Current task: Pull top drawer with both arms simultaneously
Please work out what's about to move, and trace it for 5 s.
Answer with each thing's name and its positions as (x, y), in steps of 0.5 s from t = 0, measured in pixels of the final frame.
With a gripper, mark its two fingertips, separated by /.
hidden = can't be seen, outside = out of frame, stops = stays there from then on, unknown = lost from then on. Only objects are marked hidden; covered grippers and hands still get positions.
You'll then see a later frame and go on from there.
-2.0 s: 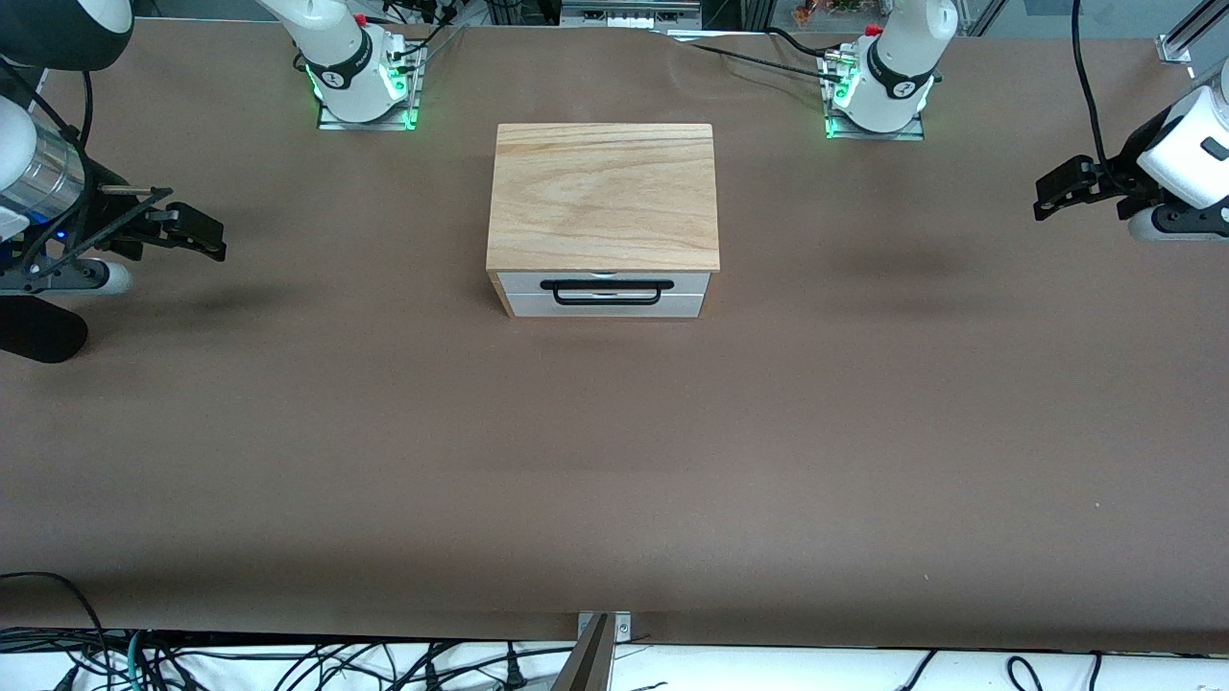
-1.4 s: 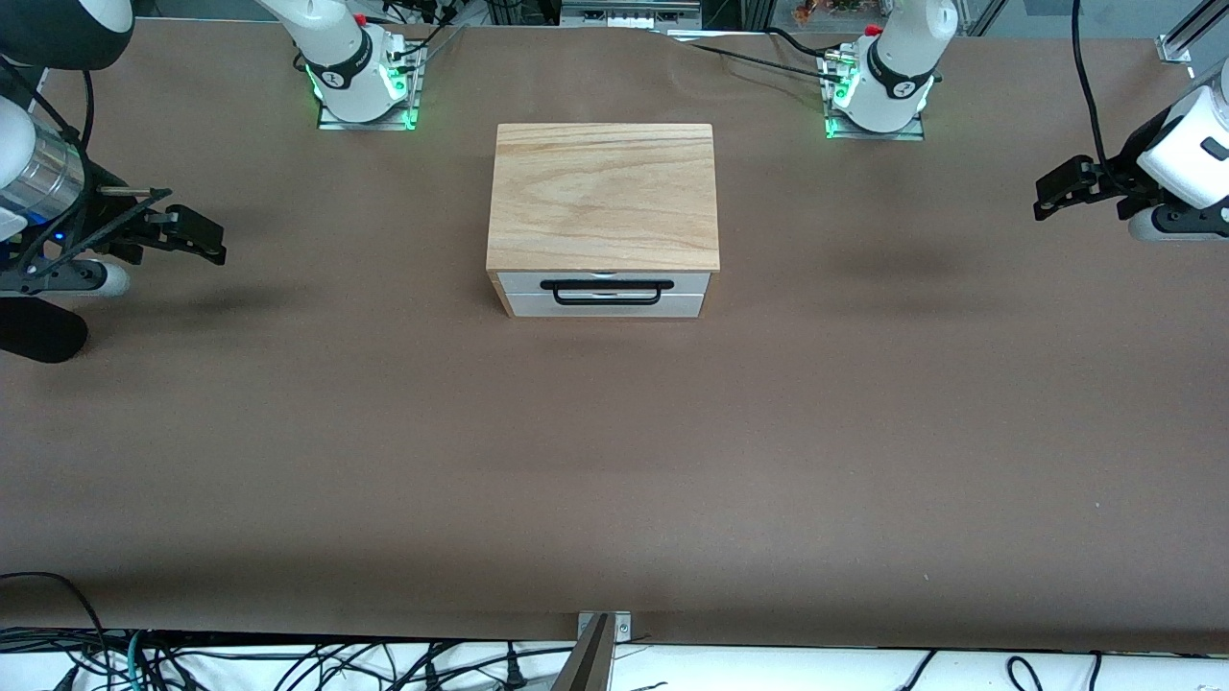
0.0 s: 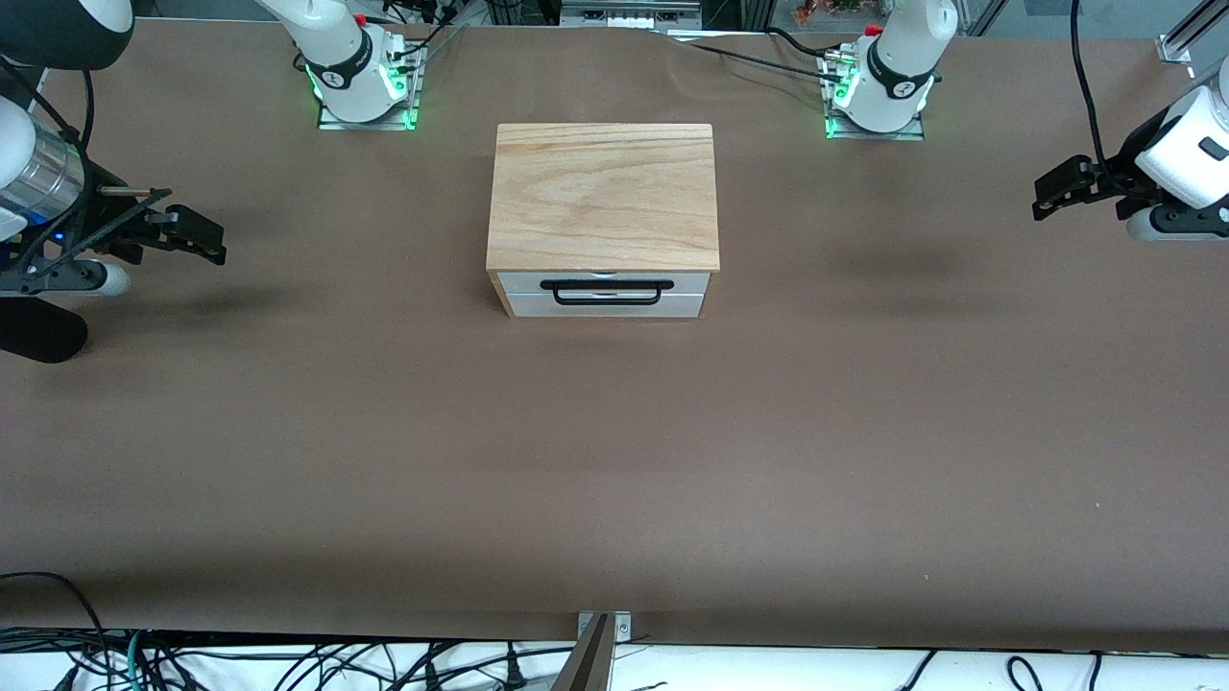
robot's left gripper: (1038, 211)/(1115, 211) (1037, 211)/(1114, 211) (1019, 220)/(1091, 223) (966, 268)/(1029, 272) (858, 289)/(902, 297) (766, 292)/(796, 307) (709, 307)/(724, 322) (658, 304)/(666, 322) (651, 288)/(654, 309) stops
robot's right gripper: (143, 257)/(218, 258) (143, 258)/(218, 258) (143, 258)/(218, 258) (156, 260)/(229, 259) (294, 287)/(344, 281) (437, 317)/(465, 300) (534, 322)/(546, 297) (573, 314)/(573, 296) (576, 293)/(575, 282) (575, 293)/(574, 285) (565, 303)/(563, 293)

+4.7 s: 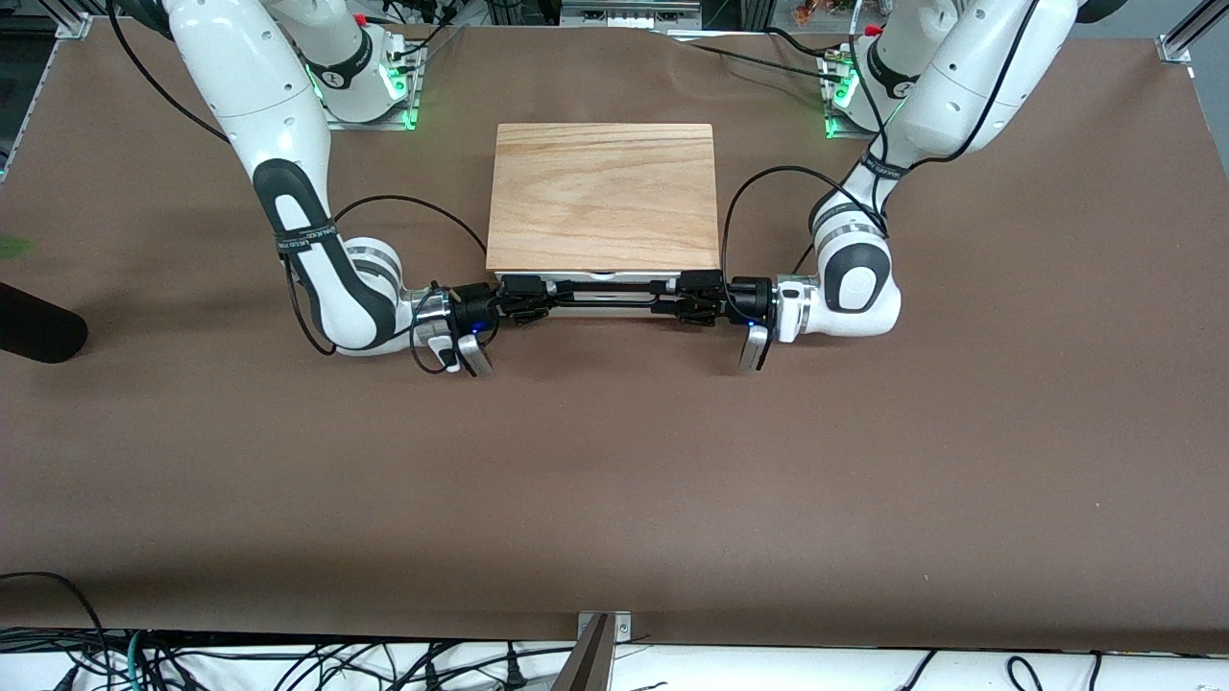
white-fronted wooden drawer with black handle: (603, 227) (603, 227) (603, 227) (603, 227) (603, 227) (603, 231) (604, 245) (605, 263) (605, 281) (605, 296) (605, 303)
robot's left gripper: (650, 287)/(651, 306) (647, 292)/(647, 302) (646, 291)/(646, 297) (646, 290)/(646, 294) (646, 290)/(646, 294) (648, 297)/(648, 302) (649, 312)/(648, 316) (650, 331)/(650, 335) (651, 349)/(650, 353) (652, 362)/(651, 366) (652, 373)/(651, 376)
robot's right gripper: (575, 294)/(573, 286) (565, 304)/(563, 294) (566, 303)/(564, 295) (568, 300)/(568, 296) (568, 300)/(568, 296) (570, 309)/(569, 305) (570, 323)/(569, 319) (570, 342)/(570, 338) (570, 361)/(570, 357) (570, 374)/(570, 371) (569, 385)/(570, 382)

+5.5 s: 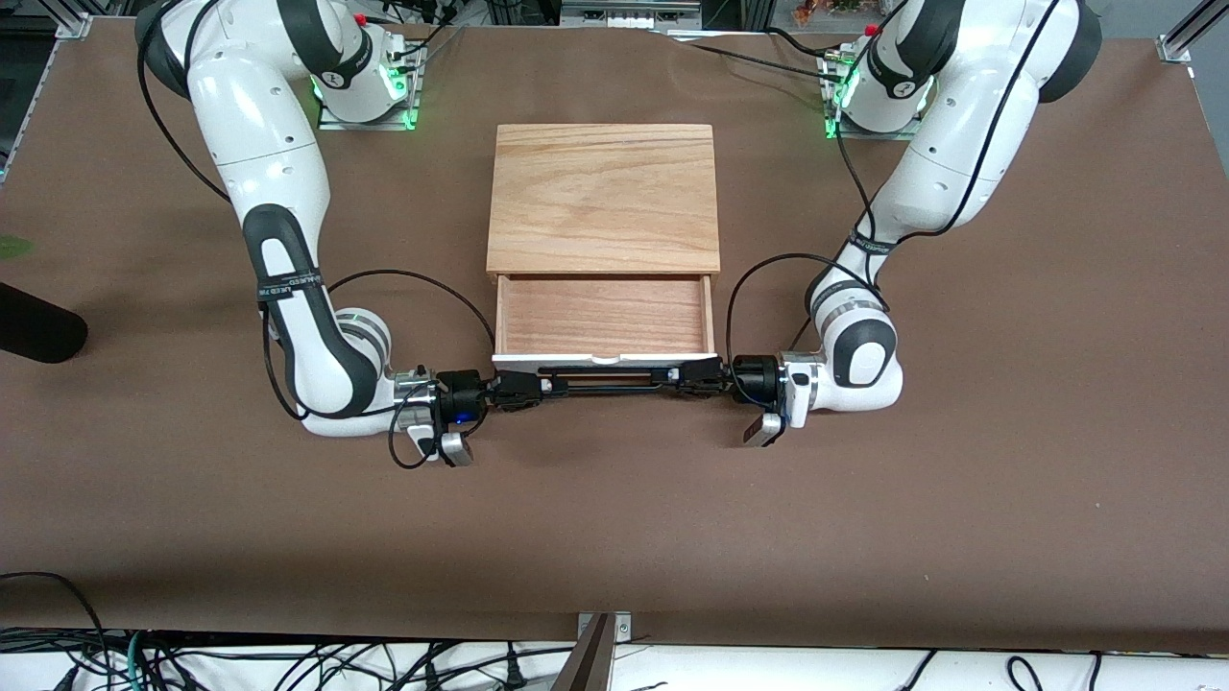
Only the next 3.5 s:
robot's left gripper: (651, 377)/(650, 380) (653, 379)/(652, 382) (677, 389)/(676, 400) (703, 395)/(700, 405) (743, 348)/(756, 362) (863, 270)/(908, 289) (949, 218)/(1018, 232) (1003, 195)/(1078, 202)
robot's right gripper: (568, 388)/(569, 385) (526, 422)/(521, 409) (518, 424)/(513, 408) (471, 416)/(479, 401) (365, 397)/(407, 373) (221, 331)/(286, 304) (160, 264)/(231, 251) (117, 238)/(189, 230)

